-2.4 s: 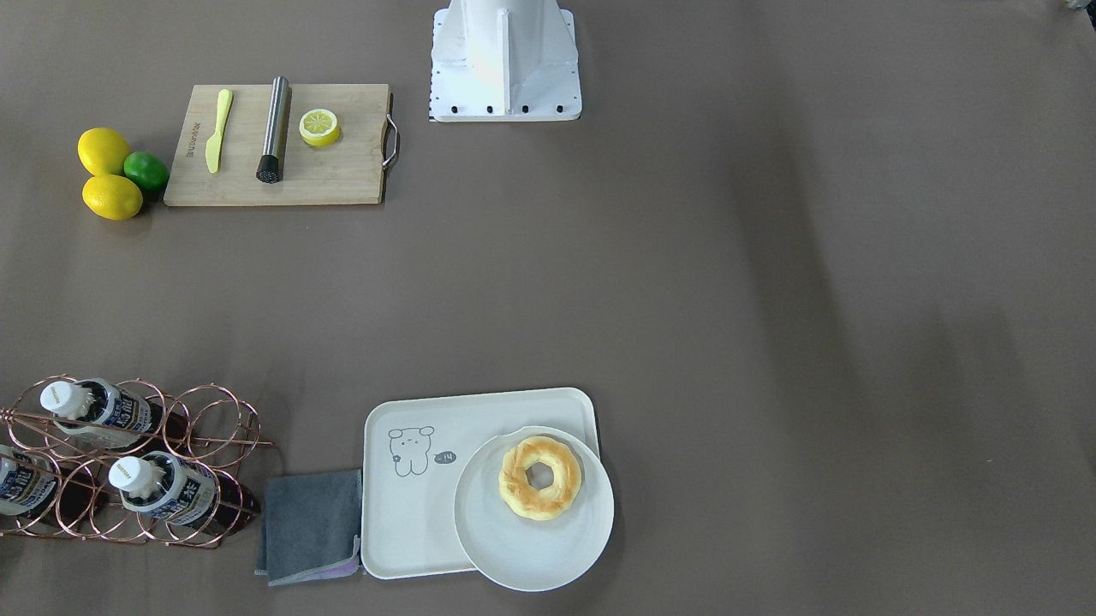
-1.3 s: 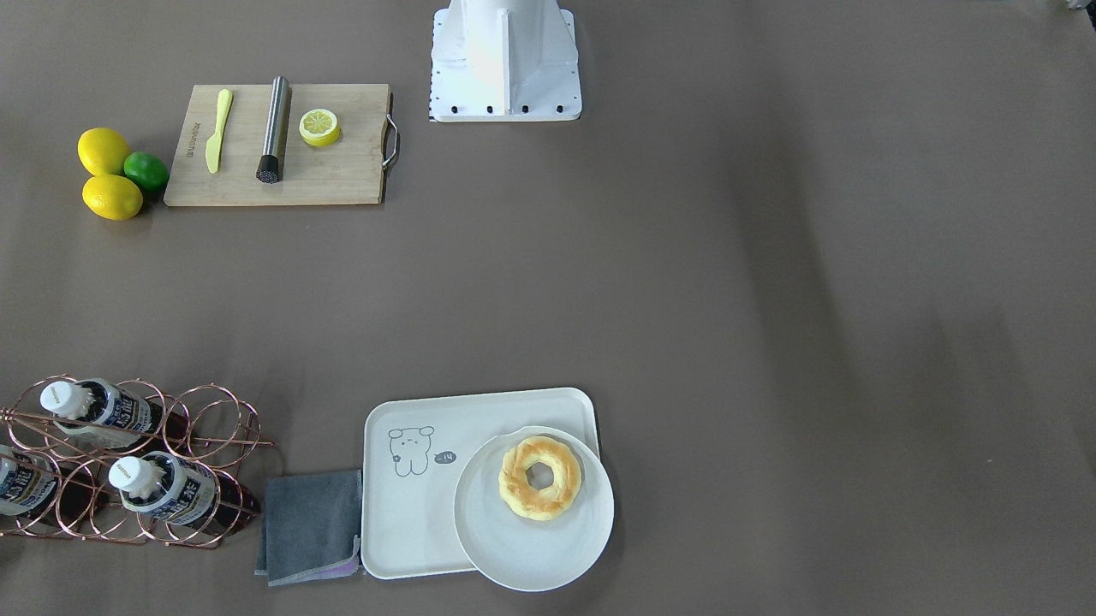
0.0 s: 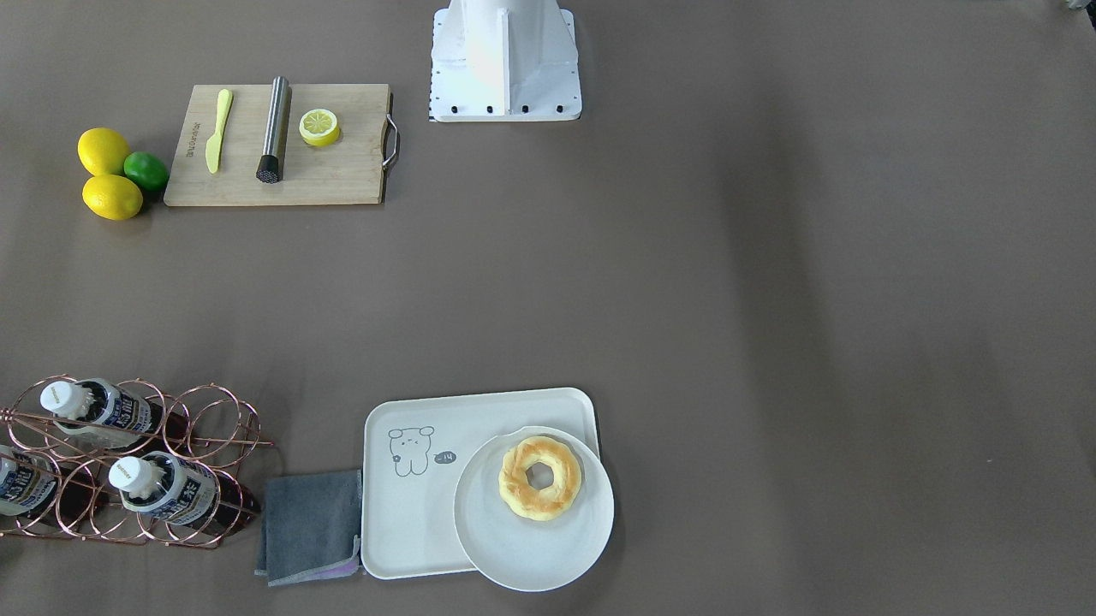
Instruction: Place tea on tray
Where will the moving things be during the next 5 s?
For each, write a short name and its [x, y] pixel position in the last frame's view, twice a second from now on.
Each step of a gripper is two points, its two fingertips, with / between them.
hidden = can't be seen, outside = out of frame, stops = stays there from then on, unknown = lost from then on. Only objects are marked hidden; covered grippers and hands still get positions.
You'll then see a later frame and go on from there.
robot's right gripper: outside outside outside outside [39, 309]/outside [116, 354]/[33, 364] [108, 365]/[33, 374] [83, 380]/[18, 387] [83, 392]/[21, 398] [83, 398]/[25, 404] [82, 401]/[30, 405]

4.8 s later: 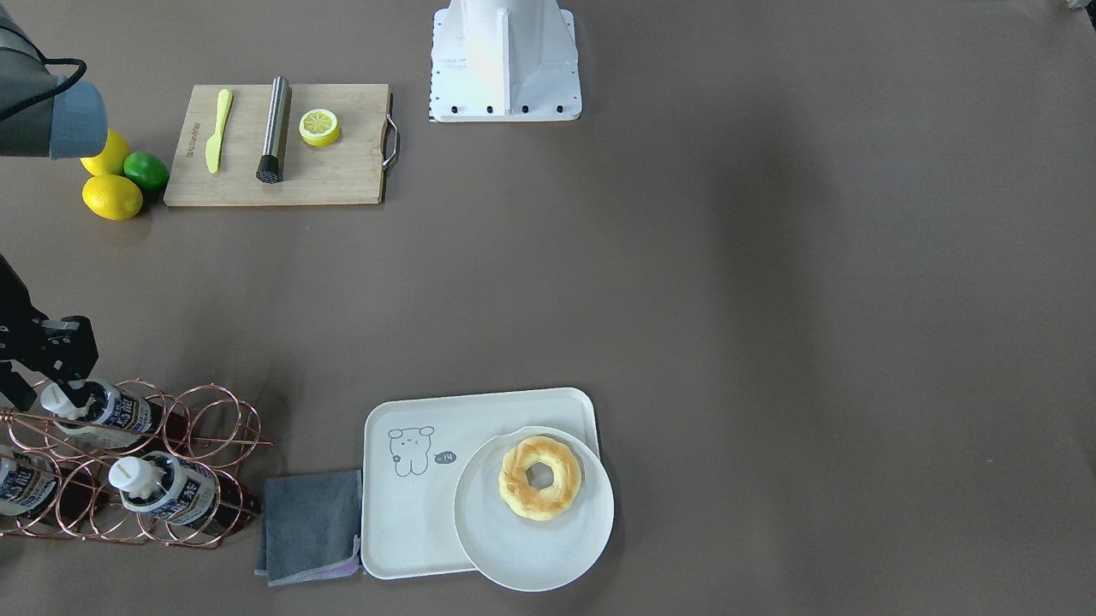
tea bottle with white cap: [116, 414] [116, 414] [115, 414] [104, 412] [93, 410] [100, 395] [126, 364] [253, 340] [382, 315] [511, 290] [521, 287]
robot's right gripper: [82, 400]/[29, 404] [76, 403]/[38, 405] [77, 403]/[38, 405] [76, 403]/[42, 404] [68, 401]/[35, 403] [4, 385]/outside [25, 336]/outside [254, 299]/[219, 299] [463, 261]/[432, 259] [534, 257]/[506, 254] [532, 262]/[505, 258]

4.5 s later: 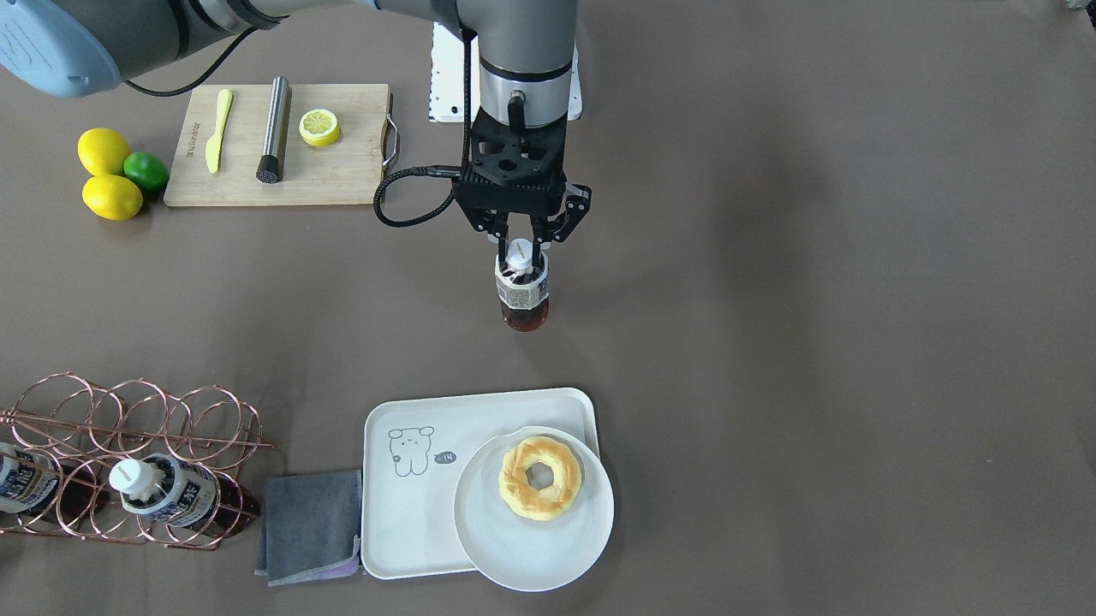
robot's left gripper: outside outside outside outside outside outside outside [1080, 248]/[1009, 228] [879, 263]/[806, 244] [726, 259]/[653, 245] [634, 234]/[559, 227]
robot's right gripper: [533, 258]/[506, 255] [532, 261]/[505, 258] [531, 262]/[504, 258] [528, 261]/[502, 258] [529, 261]/[500, 258] [545, 260]/[479, 253] [459, 281]/[376, 279] [263, 303]/[176, 310] [80, 300]/outside [33, 284]/outside outside

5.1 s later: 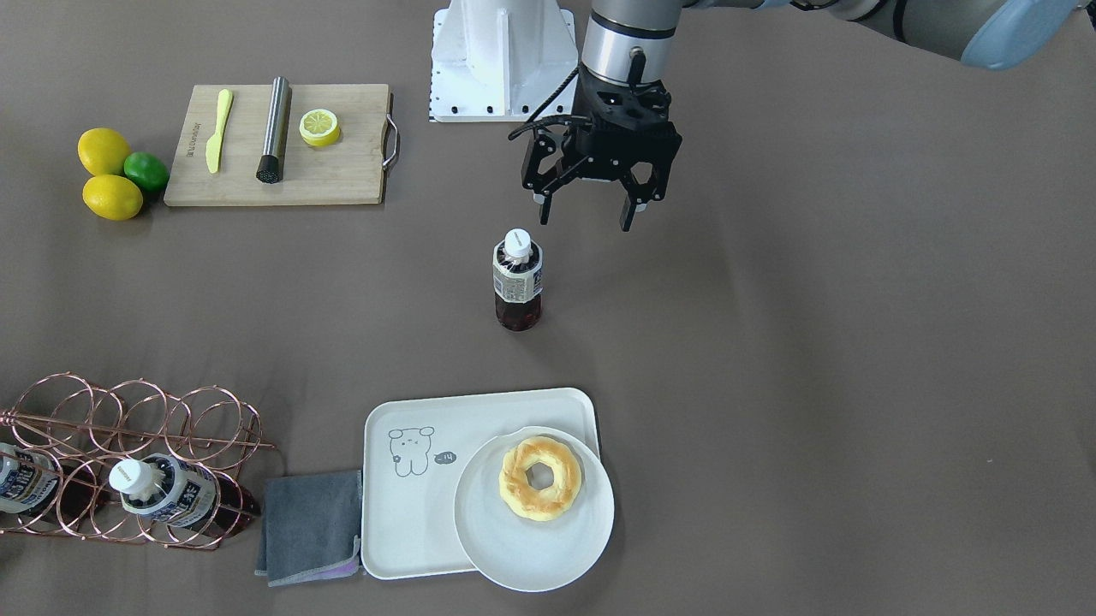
tea bottle with white cap: [517, 282] [517, 282] [517, 282] [517, 282] [517, 282] [517, 282] [517, 282] [512, 285] [488, 308] [419, 385] [397, 447]
robot's left gripper: [624, 229]/[549, 222] [585, 223]/[510, 219] [579, 242]/[508, 241] [560, 236]/[490, 234] [542, 238]/[478, 235] [547, 244]/[485, 242] [543, 251]/[490, 250] [524, 250]/[498, 249] [511, 261]/[482, 261] [423, 340]/[388, 342] [392, 432]/[358, 435]

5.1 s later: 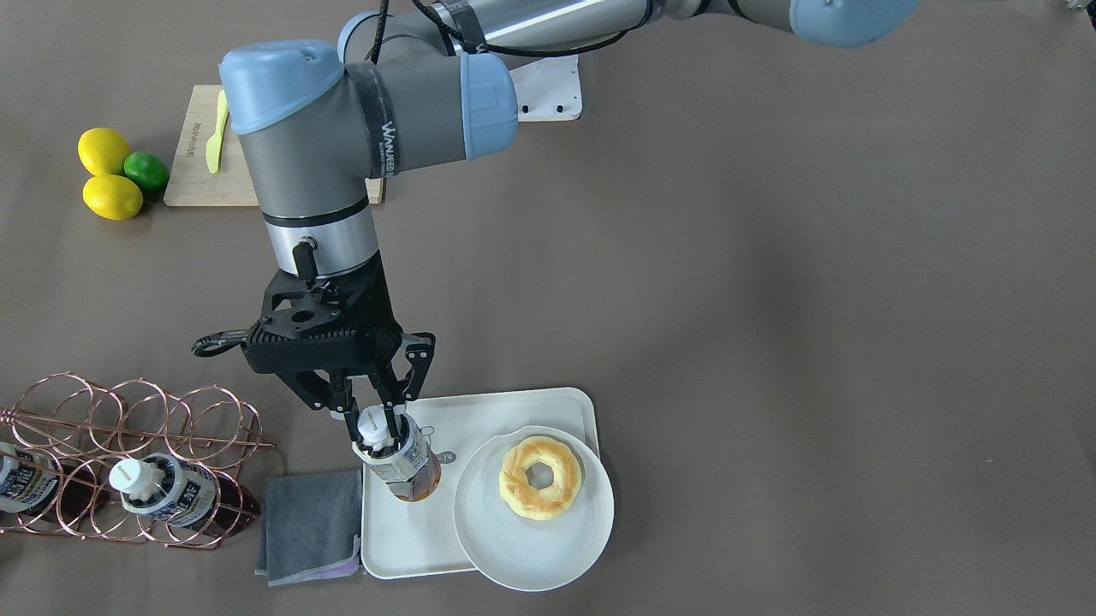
robot's left gripper: [393, 436]/[359, 440] [399, 446]/[366, 449] [391, 447]/[359, 450] [409, 446]/[337, 446] [460, 433]/[358, 427] [686, 322]/[600, 307] [922, 253]/[839, 236] outside/[1065, 200] outside outside outside

